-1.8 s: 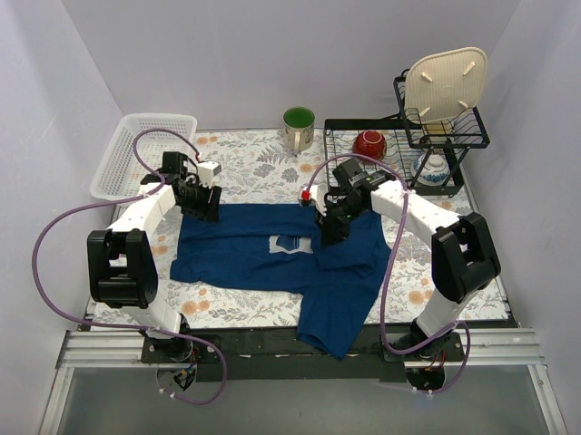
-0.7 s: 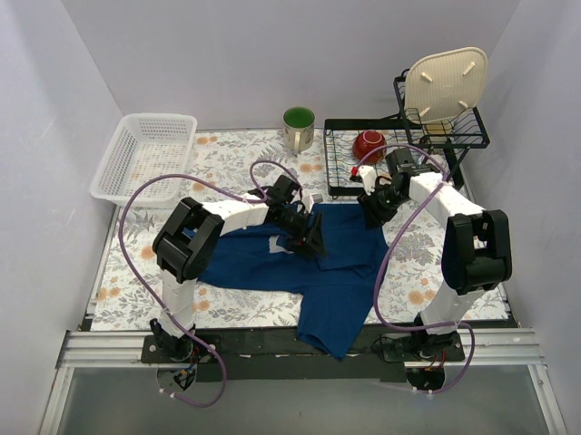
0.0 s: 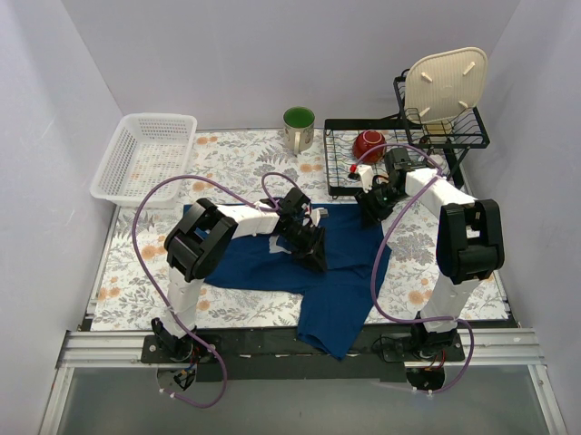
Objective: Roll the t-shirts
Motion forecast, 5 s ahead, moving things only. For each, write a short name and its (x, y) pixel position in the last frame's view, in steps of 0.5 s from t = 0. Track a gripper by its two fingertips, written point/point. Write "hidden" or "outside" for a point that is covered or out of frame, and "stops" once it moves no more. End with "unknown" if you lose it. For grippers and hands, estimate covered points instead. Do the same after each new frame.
robot's left gripper: (321, 271)/(328, 270) (324, 270)/(326, 270) (304, 262)/(305, 262) (317, 267)/(327, 264) (325, 268)/(330, 267) (320, 266)/(321, 266) (304, 274)/(312, 272) (247, 213)/(255, 213) (217, 215)/(223, 217) (215, 213)/(224, 217) (206, 205)/(216, 209)
robot's right gripper: (362, 226)/(367, 222) (362, 229)/(367, 224) (363, 232)/(368, 227) (364, 240)/(369, 235) (364, 242)/(369, 238) (364, 242)/(369, 238) (366, 246)/(371, 242) (365, 208)/(369, 203) (381, 217)/(385, 212) (375, 206)/(379, 201) (357, 210)/(359, 206)

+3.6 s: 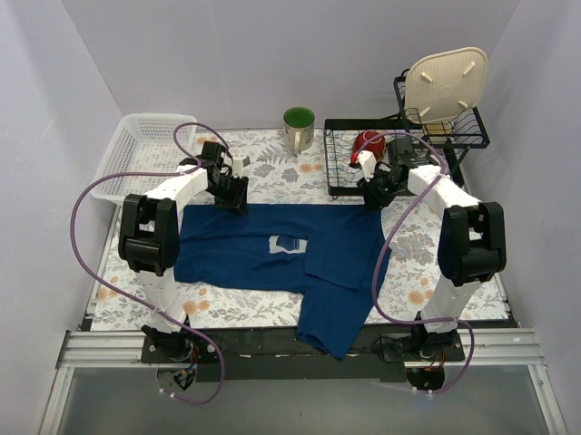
robot's left gripper: (241, 213)/(248, 214) (215, 215)/(221, 217) (215, 211)/(225, 215) (203, 204)/(213, 209) (200, 203)/(211, 210) (183, 220)/(198, 229) (169, 260)/(184, 264) (176, 265)/(185, 266) (177, 266)/(179, 266) (167, 290)/(172, 293) (163, 257)/(168, 260)
robot's right gripper: (366, 208)/(371, 204) (383, 217)/(386, 211) (370, 203)/(374, 198) (360, 207)/(362, 204) (374, 205)/(377, 199) (366, 217)/(370, 209) (365, 236)/(369, 228) (363, 237)/(366, 229) (353, 221)/(356, 214) stops

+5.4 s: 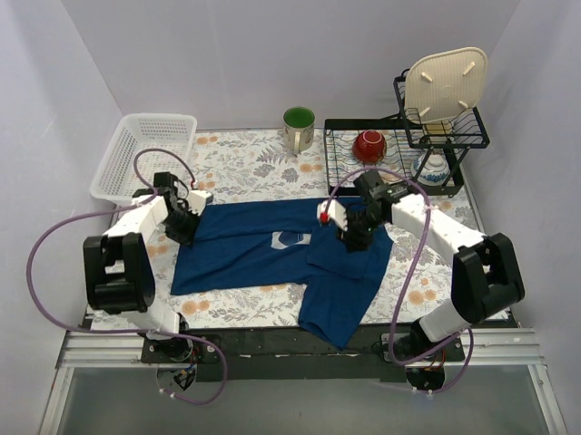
blue t-shirt: (292, 256) (291, 258) (291, 260) (290, 262) (289, 264) (288, 266) (287, 268) (286, 269) (286, 271) stops
robot's left gripper: (190, 246)/(192, 246) (194, 227)/(195, 228) (193, 225)/(194, 225) (191, 229)/(197, 233) (163, 268)/(170, 270) (171, 276)/(175, 276) (156, 288)/(162, 287) (163, 235)/(173, 235) (199, 237)/(205, 238) (192, 266)/(198, 268) (187, 229)/(200, 234)
robot's right gripper: (347, 251)/(347, 243) (344, 301)/(341, 293) (344, 304)/(341, 298) (359, 288)/(355, 281) (344, 249)/(344, 242) (342, 229)/(343, 223) (343, 227)/(344, 221) (344, 228)/(345, 222) (353, 236)/(354, 230) (354, 275)/(354, 268) (368, 217)/(372, 210)

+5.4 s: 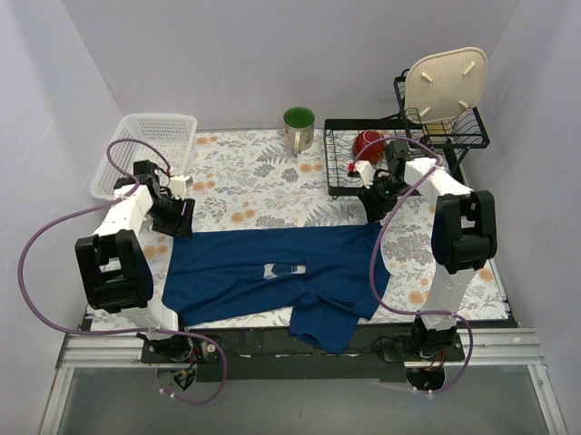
blue t-shirt: (283, 276) (284, 275) (285, 273) (286, 272) (287, 270) (287, 269) (288, 267) (289, 266) (290, 264) stops
robot's left gripper: (176, 235)/(192, 237) (164, 241)/(180, 241) (159, 235)/(175, 233) (169, 235)/(181, 233) (177, 236)/(179, 235) (163, 212)/(164, 212) (141, 173)/(143, 173) (122, 140)/(124, 141) (113, 147)/(116, 148) (110, 167)/(114, 167) (182, 210)/(184, 210)
robot's right gripper: (369, 221)/(374, 214) (374, 227)/(379, 220) (374, 227)/(374, 227) (374, 227)/(374, 227) (374, 227)/(374, 227) (380, 214)/(380, 213) (402, 185)/(402, 184) (431, 168)/(432, 167) (471, 189)/(472, 188) (487, 225)/(488, 224) (395, 224)/(395, 224)

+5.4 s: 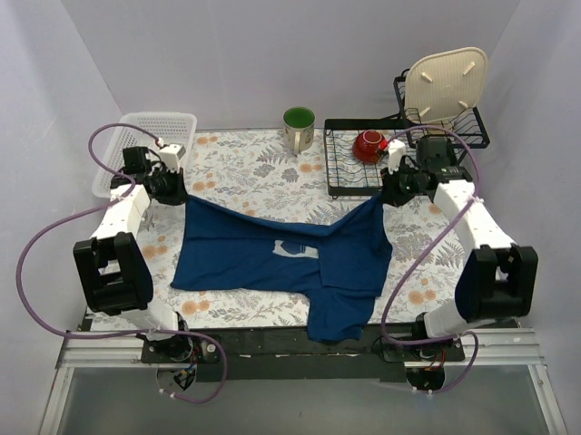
robot's left gripper: (187, 197)/(189, 197) (160, 161)/(162, 161) (140, 157)/(143, 158) (180, 188)/(182, 189) (196, 228)/(197, 228) (188, 219)/(190, 219) (183, 216)/(185, 216) (177, 199)/(187, 199) (195, 236)/(204, 238) (199, 221)/(207, 222) (210, 215)/(215, 216)
robot's right gripper: (381, 198)/(382, 198) (400, 158)/(401, 157) (454, 203)/(455, 203) (410, 209)/(410, 209) (386, 223)/(386, 223) (395, 224)/(395, 224) (394, 214)/(395, 213) (394, 215)/(406, 208) (390, 249)/(399, 238) (380, 222)/(385, 214) (377, 213)/(379, 210)

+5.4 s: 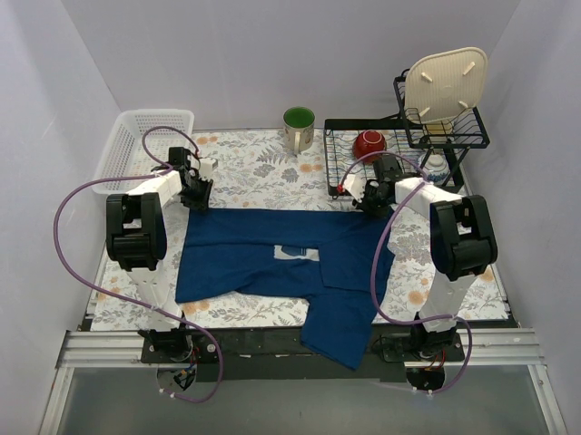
robot's left gripper: (203, 210)/(206, 211) (196, 205)/(200, 206) (201, 183)/(215, 188) (204, 205)/(219, 208) (202, 214)/(217, 217) (202, 213)/(217, 216) (200, 223)/(216, 225) (154, 256)/(172, 255) (161, 281)/(178, 279) (167, 294)/(182, 290) (174, 297)/(185, 294)
robot's right gripper: (370, 216)/(370, 213) (363, 205)/(364, 202) (364, 231)/(367, 210) (364, 341)/(349, 328) (357, 349)/(346, 340) (361, 356)/(352, 350) (354, 350)/(354, 350) (353, 337)/(353, 337) (362, 341)/(362, 341) (368, 343)/(368, 343) (368, 343)/(368, 343)

